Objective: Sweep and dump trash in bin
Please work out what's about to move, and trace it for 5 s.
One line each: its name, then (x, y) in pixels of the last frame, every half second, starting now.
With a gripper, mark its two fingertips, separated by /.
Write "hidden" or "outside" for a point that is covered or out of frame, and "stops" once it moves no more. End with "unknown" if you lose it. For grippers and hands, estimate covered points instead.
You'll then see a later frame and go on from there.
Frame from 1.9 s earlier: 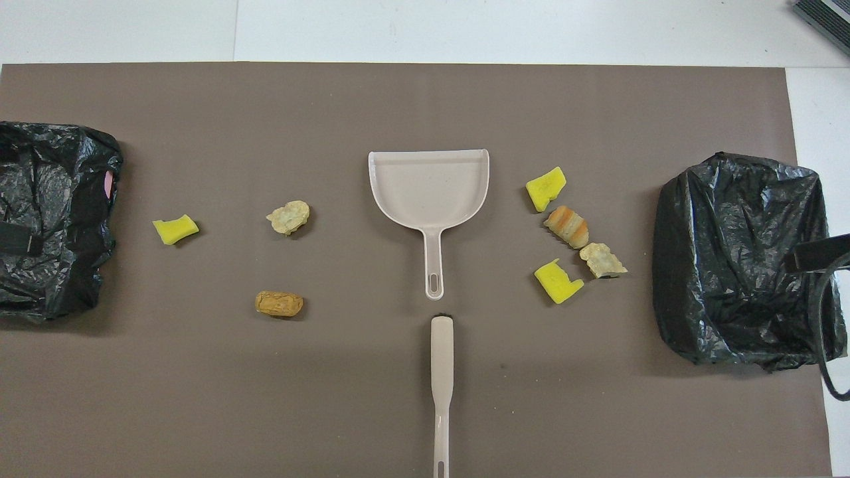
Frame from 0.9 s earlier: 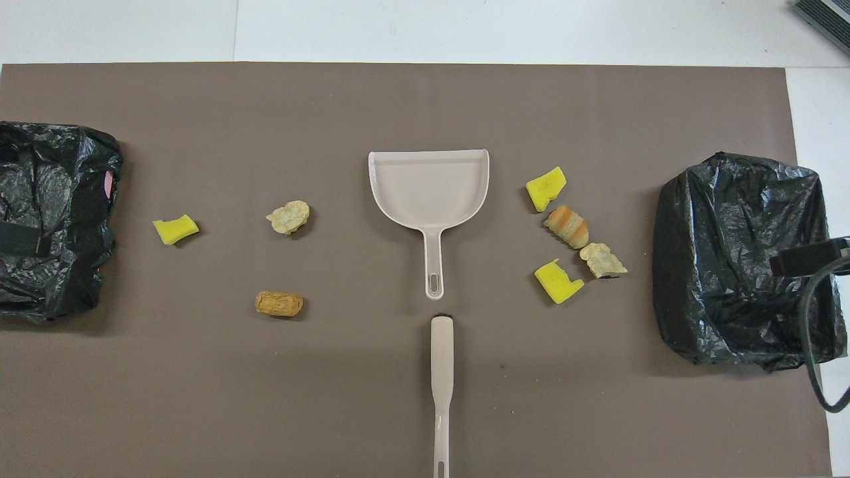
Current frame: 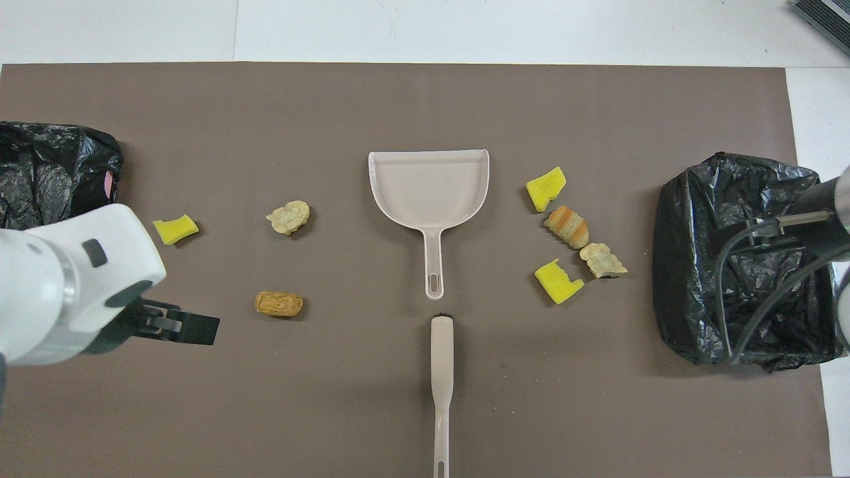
beige dustpan: (429, 199) (429, 199) (429, 199) (429, 199) (429, 199) (429, 199) (429, 199) (429, 199) (435, 199) (443, 196) (446, 176)
beige hand brush: (442, 393) (442, 393) (442, 393) (442, 393) (442, 393) (442, 393) (438, 393) (418, 382) (340, 339) (241, 284) (138, 237)
robot's left gripper: (206, 326)/(132, 311) (328, 373)/(262, 361) (395, 406)/(335, 399) (437, 433)/(382, 432) (463, 436)/(410, 434) (463, 440)/(418, 439) (450, 438)/(429, 436) (425, 435)/(411, 433) (359, 403)/(344, 401) (232, 325)/(216, 322) (125, 278)/(109, 276)
robot's right gripper: (784, 241)/(712, 248) (702, 215)/(638, 216) (590, 212)/(536, 206) (525, 228)/(475, 221) (489, 240)/(440, 231) (460, 252)/(411, 244) (457, 260)/(410, 254) (455, 258)/(415, 254) (450, 259)/(434, 257) (463, 252)/(446, 254) (487, 232)/(472, 239)

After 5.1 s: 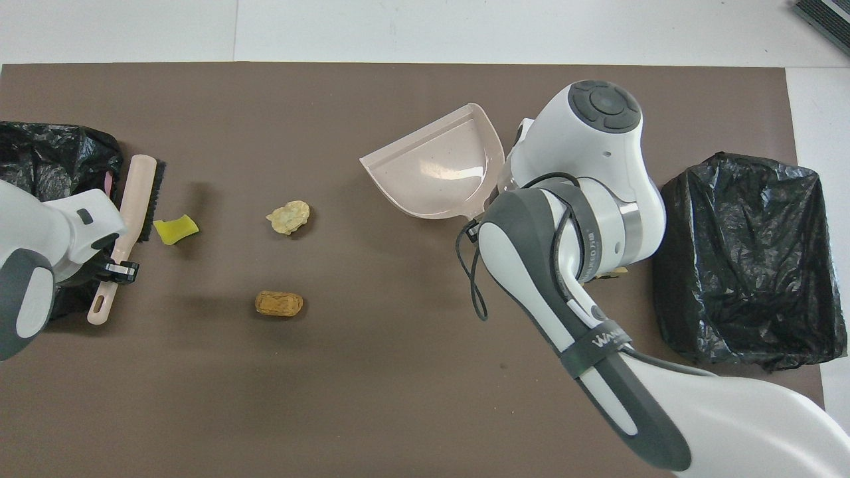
beige dustpan: (446, 174) (448, 197) (434, 242) (419, 273) (409, 288) stops
beige hand brush: (127, 232) (118, 226) (141, 238) (187, 246) (243, 255) (295, 284) (337, 305) (279, 311) (222, 333) (241, 342) (292, 335)
yellow sponge piece: (175, 230) (176, 230) (182, 231) (226, 241) (278, 257) (319, 298) (373, 318) (379, 320) stops
pale bread piece with striped crust: (288, 216) (288, 216) (288, 216) (290, 219) (294, 227) (335, 261) (377, 282) stops
brown nugget: (279, 304) (279, 304) (279, 304) (279, 304) (279, 304) (279, 304) hidden (279, 304) (279, 304) (282, 304) (322, 302)
robot's left gripper: (122, 277)/(106, 274) (114, 267)/(99, 266) (134, 277)/(119, 275) (184, 282)/(170, 279) (234, 291)/(221, 287) (278, 320)/(266, 314) (329, 345)/(316, 340) (278, 352)/(263, 350) (233, 370)/(217, 373) (259, 375)/(244, 379) (305, 369)/(291, 372)
robot's right gripper: (493, 230)/(478, 238) (518, 232)/(509, 247) (512, 247)/(507, 265) (496, 272)/(493, 289) (480, 286)/(477, 303) stops

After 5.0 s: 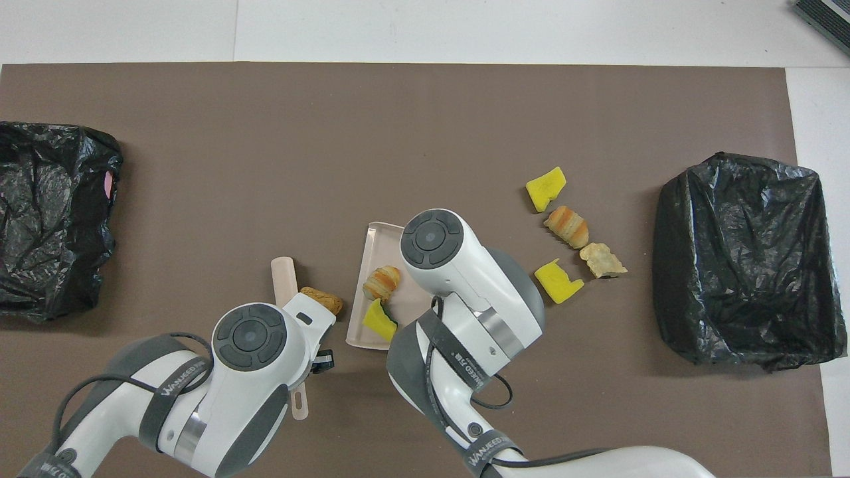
beige dustpan: (405, 293) (406, 293) (406, 292) (407, 291) (422, 275) (469, 237) (536, 199) (645, 186) (747, 200) (810, 221) (826, 227)
beige hand brush: (291, 335) (322, 333) (347, 329) (352, 326) (334, 337) (325, 353) (340, 386) (367, 416) (384, 430) stops
yellow sponge piece: (380, 319) (401, 309) (415, 303) (417, 303) (432, 287) (481, 254) (543, 220) (647, 211) (751, 226) (818, 243) (833, 243)
pale bread piece with striped crust: (381, 283) (384, 284) (386, 285) (388, 283) (401, 266) (446, 230) (509, 192) (613, 181) (714, 197) (780, 217) (794, 223)
brown nugget: (320, 301) (357, 314) (382, 322) (385, 322) (397, 305) (440, 270) (500, 233) (606, 222) (709, 236) (777, 257) (793, 266)
robot's left gripper: (304, 369)/(290, 372) (335, 362)/(322, 365) (364, 363)/(350, 365) (363, 362)/(349, 363) (340, 376)/(325, 376) (332, 392)/(317, 392) (346, 433)/(331, 433) (380, 472)/(365, 472) outside outside outside
robot's right gripper: (476, 291)/(472, 308) (476, 291)/(473, 308) (477, 291)/(473, 308) (477, 291)/(473, 308) (485, 283)/(481, 300) (547, 247)/(541, 265) (617, 219)/(610, 237) (725, 208)/(717, 226) (843, 229)/(836, 247) outside outside

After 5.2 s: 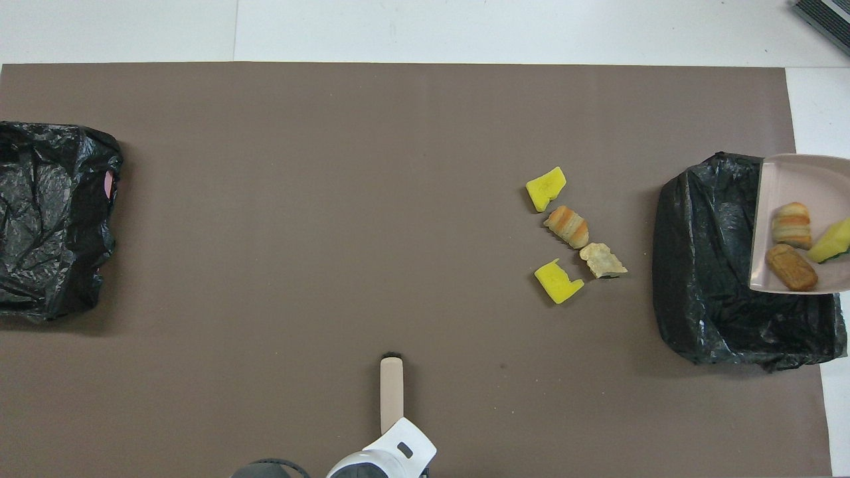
beige dustpan: (827, 227) (826, 233) (829, 230) (831, 220) (831, 210) (792, 187) (713, 161) (594, 169) (485, 186) (450, 194) (416, 203)
yellow sponge piece: (833, 242) (804, 239) (768, 233) (758, 234) (758, 234) hidden (758, 234) hidden (758, 234) stops
pale bread piece with striped crust: (792, 224) (757, 238) (729, 242) (729, 242) (729, 242) (729, 242) (729, 242) hidden (729, 242) stops
brown nugget: (792, 268) (798, 278) (784, 278) (752, 291) (722, 313) (721, 313) (721, 313) hidden (721, 313) stops
robot's left gripper: (406, 474)/(371, 475) (400, 412)/(347, 410) (335, 300)/(275, 293) (225, 248)/(152, 239) (112, 242)/(28, 230) (109, 232)/(24, 220) (94, 229)/(8, 220) (88, 229)/(1, 220) (89, 229)/(2, 220) (103, 233)/(17, 222) (103, 234)/(17, 223)
robot's right gripper: outside outside outside outside outside outside (782, 221)/(760, 233) (622, 236)/(601, 240) (494, 245)/(475, 244) (412, 269)/(394, 267) (397, 268)/(379, 266)

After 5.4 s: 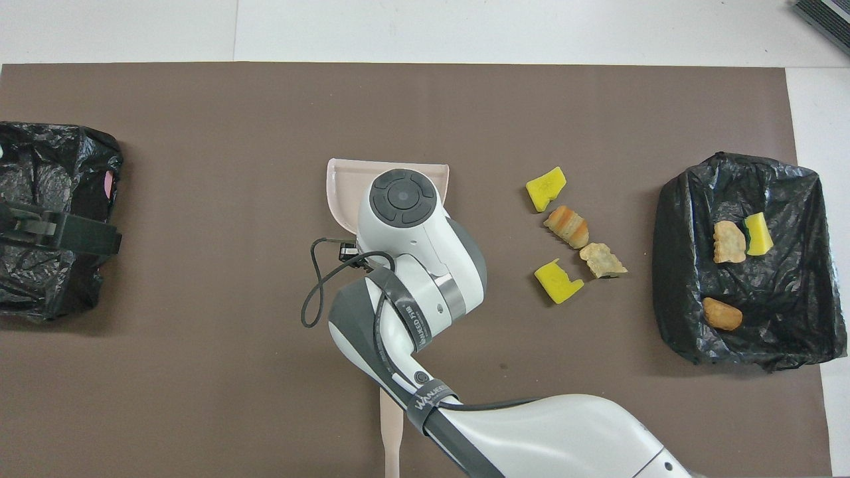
beige hand brush: (392, 433) (392, 433) (392, 433) (392, 433) (392, 433) (392, 433) (392, 433) (395, 433) (401, 430) (423, 416) (482, 391)
robot's left gripper: (110, 242)/(24, 229) (111, 242)/(25, 230) (174, 240)/(97, 224) (288, 244)/(225, 227) (363, 263)/(309, 248) (392, 275)/(343, 262) (400, 279)/(353, 267) (394, 280)/(359, 272) (385, 279)/(368, 275) (372, 262)/(356, 256) (337, 265)/(325, 252)
robot's right gripper: (388, 267)/(370, 265) (404, 262)/(352, 256) (443, 307)/(382, 304) (454, 406)/(393, 404) (444, 466)/(387, 460) outside outside outside outside outside (457, 476)/(441, 474)

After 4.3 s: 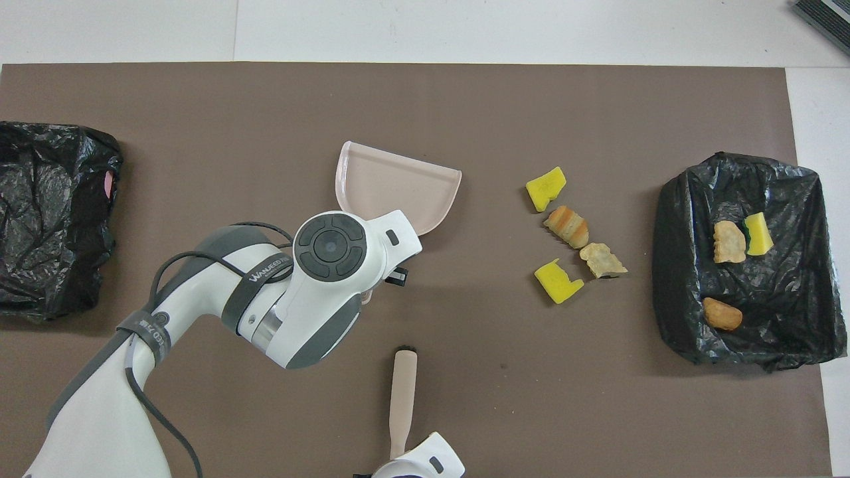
beige dustpan: (393, 200) (390, 216) (388, 231) (392, 246) (404, 263) (409, 276) (405, 285) (400, 294) stops
beige hand brush: (400, 426) (460, 400) (520, 375) (584, 339) (623, 302) (610, 293) (548, 308) (487, 319) (475, 305) (561, 255) (594, 202)
striped croissant piece: (567, 226) (567, 226) (567, 226) (567, 226) (567, 226) (564, 225) (535, 223) (510, 220) stops
pale bread scrap: (603, 260) (603, 260) (603, 260) (603, 260) (602, 260) (590, 260) (523, 276) (462, 291) (456, 295) stops
notched yellow sponge piece: (558, 281) (558, 281) (558, 281) (558, 281) (558, 281) (553, 283) (501, 299) (437, 314) (404, 319) stops
robot's left gripper: (379, 270)/(362, 266) (352, 263)/(338, 252) (324, 269)/(316, 253) (322, 275)/(317, 258) (330, 289)/(326, 271) (334, 304)/(331, 287) (330, 314)/(327, 296) (323, 321)/(319, 303) (320, 322)/(316, 305) stops
robot's right gripper: outside outside/(413, 476) (504, 462)/(487, 459) (604, 381)/(587, 381) (653, 333)/(636, 335) (632, 331)/(616, 333) (557, 352)/(543, 354) (494, 367)/(480, 366) (485, 350)/(471, 349) (592, 288)/(577, 292) (611, 224)/(597, 231)

